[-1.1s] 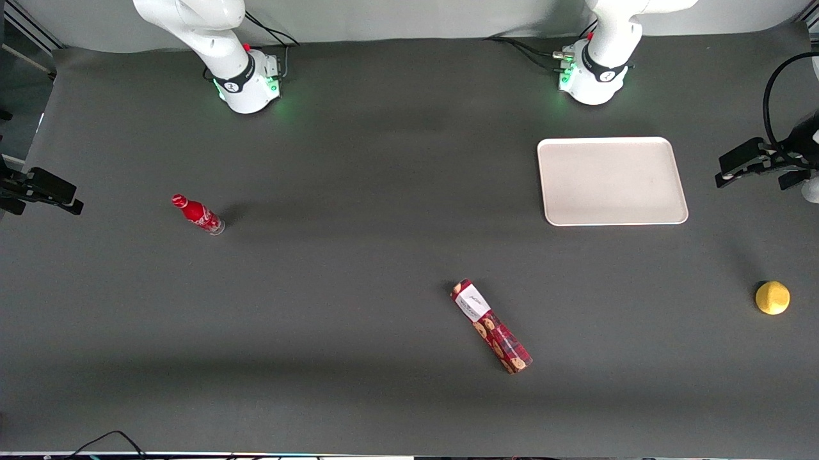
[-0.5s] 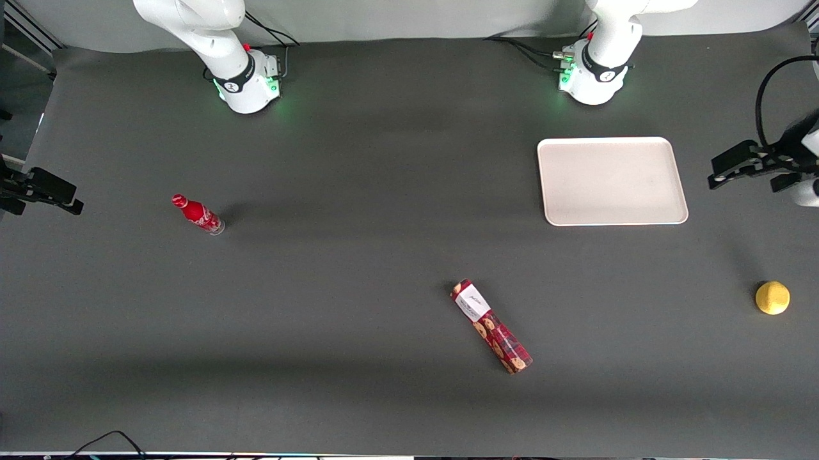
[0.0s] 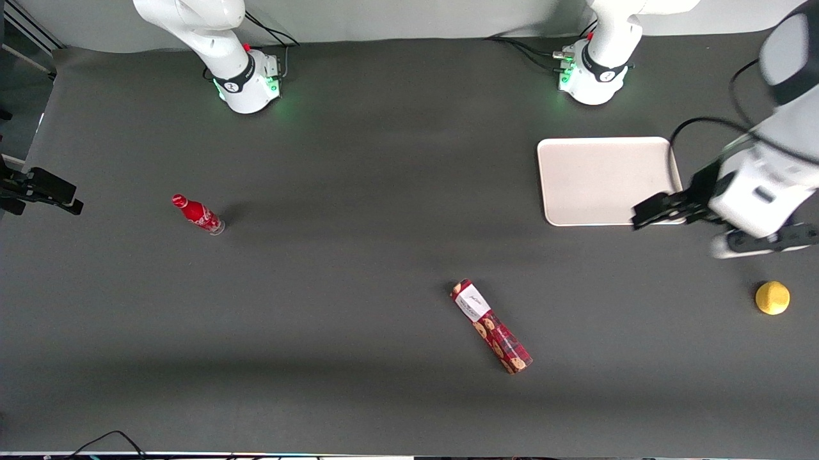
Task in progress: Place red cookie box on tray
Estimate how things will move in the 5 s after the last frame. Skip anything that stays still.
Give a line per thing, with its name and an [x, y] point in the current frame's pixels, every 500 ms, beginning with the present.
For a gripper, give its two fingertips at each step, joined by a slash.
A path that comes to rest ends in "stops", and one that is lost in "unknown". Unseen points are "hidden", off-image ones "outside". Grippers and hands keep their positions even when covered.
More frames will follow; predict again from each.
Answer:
red cookie box: [491, 327] [491, 327] [492, 327] [492, 326] [493, 326] [494, 325] [497, 323] [522, 309] [621, 245] [698, 201] [708, 185]
right gripper: [632, 220]/[635, 227] [530, 273]/[535, 282] [495, 299]/[496, 308] [495, 309]/[489, 319] [495, 320]/[483, 331] [494, 322]/[484, 332] [497, 321]/[486, 331] [521, 306]/[510, 317] [618, 239]/[607, 247] [697, 193]/[687, 198] [709, 176]/[700, 180]

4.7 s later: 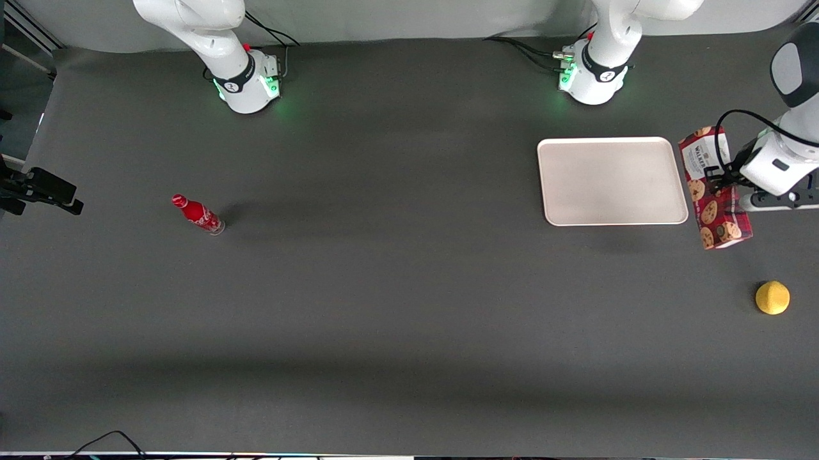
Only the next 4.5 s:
red cookie box: [715, 188] [703, 183] [690, 178] [679, 174] stops
right gripper: [717, 179]/[708, 183] [704, 173]/[695, 178] [691, 168]/[683, 173] [680, 163]/[673, 169] [678, 163]/[670, 169] [676, 162]/[667, 169] [691, 175]/[686, 186] [692, 186]/[693, 197] [687, 196]/[689, 208] [685, 203]/[687, 216]

